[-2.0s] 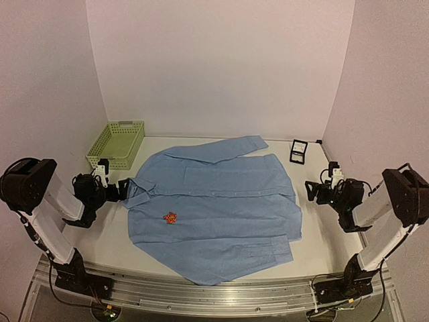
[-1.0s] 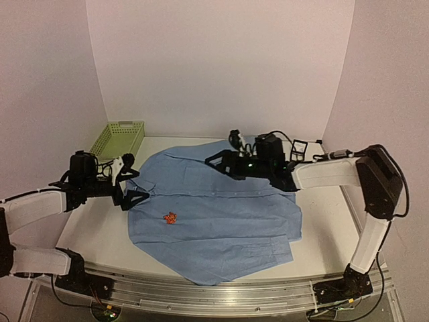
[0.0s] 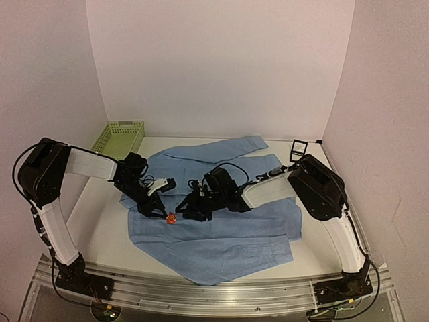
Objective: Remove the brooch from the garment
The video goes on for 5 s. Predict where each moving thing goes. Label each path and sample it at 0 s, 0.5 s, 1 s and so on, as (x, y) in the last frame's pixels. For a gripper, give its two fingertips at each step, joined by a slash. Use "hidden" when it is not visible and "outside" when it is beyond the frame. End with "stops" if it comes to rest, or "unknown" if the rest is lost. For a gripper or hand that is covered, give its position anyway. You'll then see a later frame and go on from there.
robot's right gripper: (177, 210)/(184, 215) (172, 211)/(178, 215) (170, 211)/(176, 215) (172, 209)/(178, 214) (172, 209)/(179, 214) (171, 209)/(179, 213) (169, 205)/(177, 210) (168, 205)/(176, 210) (168, 210)/(176, 214) (167, 209)/(172, 212) (169, 209)/(173, 213)

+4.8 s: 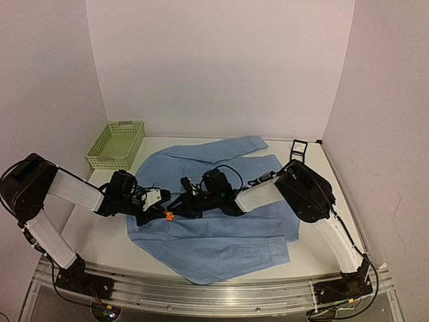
robot's left gripper: (164, 211)/(165, 214) (164, 210)/(165, 214) (164, 209)/(165, 213) (164, 208)/(165, 212) (164, 208)/(165, 212) (158, 201)/(161, 210) (163, 201)/(164, 210) (165, 205)/(165, 214) (168, 208)/(167, 212) stops

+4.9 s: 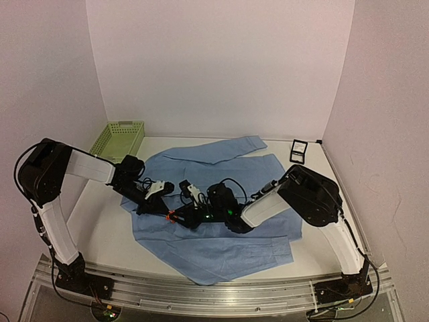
red and gold brooch: (171, 216) (170, 213) (166, 215) (163, 220) (161, 224) (160, 227) hidden hidden hidden hidden (160, 229)
robot's left gripper: (167, 211)/(167, 212) (165, 209)/(165, 210) (160, 214)/(160, 214) (157, 219)/(157, 220) (156, 220)/(155, 221) (155, 223)/(155, 224) stops
robot's right gripper: (170, 216)/(175, 213) (173, 213)/(178, 204) (172, 213)/(177, 204) (163, 225)/(167, 216) (166, 228)/(170, 220) (166, 230)/(169, 223) (164, 232)/(166, 226) (160, 230)/(162, 223) (158, 229)/(159, 224) (159, 228)/(159, 227) (162, 235)/(164, 229)

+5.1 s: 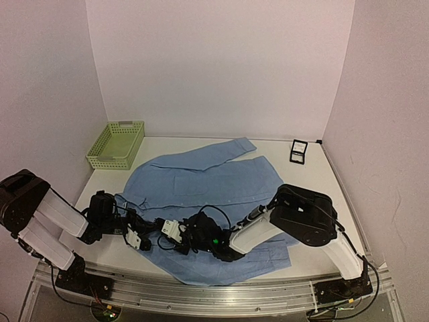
red and gold brooch: (160, 229) (160, 230) (162, 221) (162, 222) (162, 231) (160, 236) (158, 232) (157, 214) (157, 189) (158, 169) (159, 170)
robot's left gripper: (155, 226)/(155, 226) (154, 227)/(154, 228) (155, 222)/(155, 223) (155, 220)/(155, 221) (157, 225)/(156, 225) (155, 231)/(155, 231) (151, 235)/(151, 235) (146, 216)/(146, 216) (146, 180)/(146, 181) (150, 170)/(150, 170) (151, 172)/(151, 172)
robot's right gripper: (163, 235)/(165, 230) (163, 237)/(166, 229) (163, 231)/(168, 221) (168, 223)/(174, 214) (168, 222)/(174, 217) (167, 221)/(173, 218) (168, 219)/(176, 215) (176, 208)/(183, 199) (181, 163)/(190, 167) (162, 170)/(168, 176) (161, 172)/(163, 174)

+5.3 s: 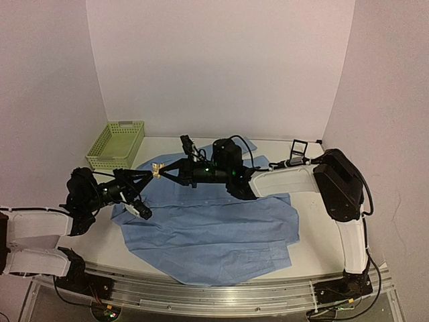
red and gold brooch: (158, 170) (167, 170) (166, 178) (167, 170) (168, 171) (163, 174) (157, 165) (164, 149) (171, 157) stops
robot's left gripper: (151, 173)/(151, 176) (156, 143)/(157, 168) (166, 161)/(165, 172) (166, 167)/(165, 174) (165, 169)/(164, 170) (160, 169)/(160, 171) (149, 168)/(149, 169) (161, 145)/(161, 147) (167, 152)/(167, 153) stops
robot's right gripper: (161, 172)/(161, 172) (170, 172)/(170, 172) (169, 178)/(169, 178) (170, 173)/(170, 173) (170, 173)/(170, 173) (178, 175)/(185, 168) (190, 161)/(198, 154) (183, 157)/(192, 151) (178, 154)/(187, 149) (172, 158)/(176, 156) (172, 158)/(175, 157)

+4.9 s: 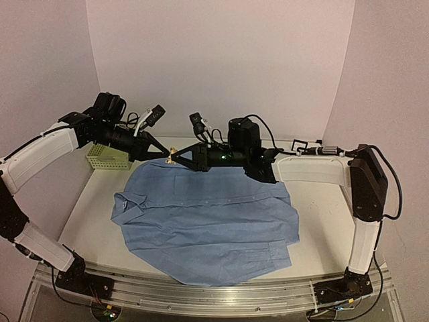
red and gold brooch: (172, 156) (172, 156) (172, 155) (172, 154) (175, 156) (177, 162) (177, 162) (177, 159) (178, 161) (179, 164) (179, 166)
robot's left gripper: (168, 154)/(168, 154) (168, 154)/(169, 155) (168, 154)/(169, 155) (168, 154)/(168, 155) (169, 153)/(169, 153) (173, 160)/(173, 160) (172, 161)/(172, 161) (172, 157)/(173, 158) (172, 161)/(172, 164) stops
robot's right gripper: (172, 158)/(175, 157) (171, 159)/(173, 158) (171, 159)/(171, 158) (168, 159)/(169, 159) (167, 160)/(168, 159) (165, 163)/(170, 158) (178, 149)/(182, 147) (181, 156)/(182, 156) (182, 158)/(182, 158) (184, 160)/(184, 160) (184, 163)/(184, 163)

